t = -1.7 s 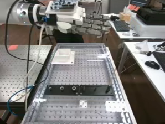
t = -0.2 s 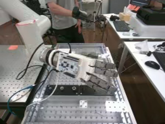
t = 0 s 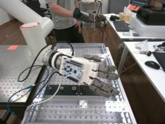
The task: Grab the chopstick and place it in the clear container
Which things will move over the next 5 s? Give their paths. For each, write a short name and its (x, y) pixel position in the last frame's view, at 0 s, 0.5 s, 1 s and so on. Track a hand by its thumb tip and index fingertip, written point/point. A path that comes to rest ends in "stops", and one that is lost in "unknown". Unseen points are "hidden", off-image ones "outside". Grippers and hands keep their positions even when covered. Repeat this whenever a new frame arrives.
five-fingered robot hand: (105, 60)/(116, 68) (106, 65)/(120, 74) (108, 68)/(120, 75) (109, 68)/(118, 74) (110, 69)/(119, 76) (111, 69)/(119, 75) (112, 69)/(119, 74) (112, 70)/(118, 75) (113, 71)/(118, 74) (113, 71)/(117, 74) (112, 72)/(117, 75)
human hand in black glove on the left: (92, 15)/(94, 21) (91, 17)/(94, 21) (91, 18)/(94, 22) (91, 18)/(93, 22) (92, 19)/(94, 22) (92, 19)/(94, 22) (93, 19)/(94, 22) stops

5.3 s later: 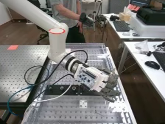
wooden chopstick: (112, 78) (111, 78) (111, 78) (111, 78) (111, 78) (110, 79) (111, 78) (113, 77) (115, 74) hidden (115, 59)
five-fingered robot hand: (112, 74)/(118, 76) (111, 74)/(118, 76) (111, 75)/(118, 77) (110, 75)/(117, 77) (110, 75)/(116, 77) (110, 76)/(114, 76) (111, 75)/(115, 74) (114, 73)/(119, 73) (116, 69)/(122, 70) (120, 61)/(125, 63) (117, 49)/(122, 51)
human hand in black glove on the left: (93, 20)/(94, 23) (93, 20)/(94, 23) (93, 20)/(93, 23) (93, 20)/(93, 23) (93, 21)/(93, 23) (93, 21)/(94, 23) (94, 20)/(94, 22) (95, 18)/(95, 20) (95, 15)/(96, 18) (94, 10)/(94, 13) (91, 6)/(90, 9)

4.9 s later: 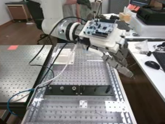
wooden chopstick: (117, 62) (106, 46) (94, 35) (90, 34) (92, 38) (93, 44) (93, 49) (94, 50) (94, 51) (94, 54) (94, 57)
five-fingered robot hand: (119, 53)/(125, 55) (108, 36)/(111, 38) (95, 27)/(98, 28) (92, 27)/(95, 28) (93, 34)/(96, 35) (94, 41)/(98, 42) (95, 46)/(99, 46) (96, 47)/(100, 48) (96, 45)/(103, 48) (95, 36)/(105, 40) (95, 26)/(107, 31)
human hand in black glove on the left: (91, 6)/(90, 9) outside outside outside (87, 6)/(86, 11) (88, 8)/(86, 13) (88, 10)/(87, 15) (89, 11)/(87, 15) (88, 10)/(88, 15) outside outside

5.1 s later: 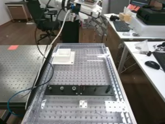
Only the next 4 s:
five-fingered robot hand: (94, 22)/(107, 26) (95, 17)/(112, 19) (95, 14)/(111, 11) (99, 12)/(116, 9) (104, 11)/(122, 9) (107, 8)/(125, 5) (107, 9)/(125, 6) stops
bare human hand on the right: outside outside outside (113, 22)/(119, 24) (115, 26)/(121, 27) (115, 27)/(121, 27) (115, 26)/(121, 26) (115, 25)/(121, 25) (115, 24)/(120, 24)

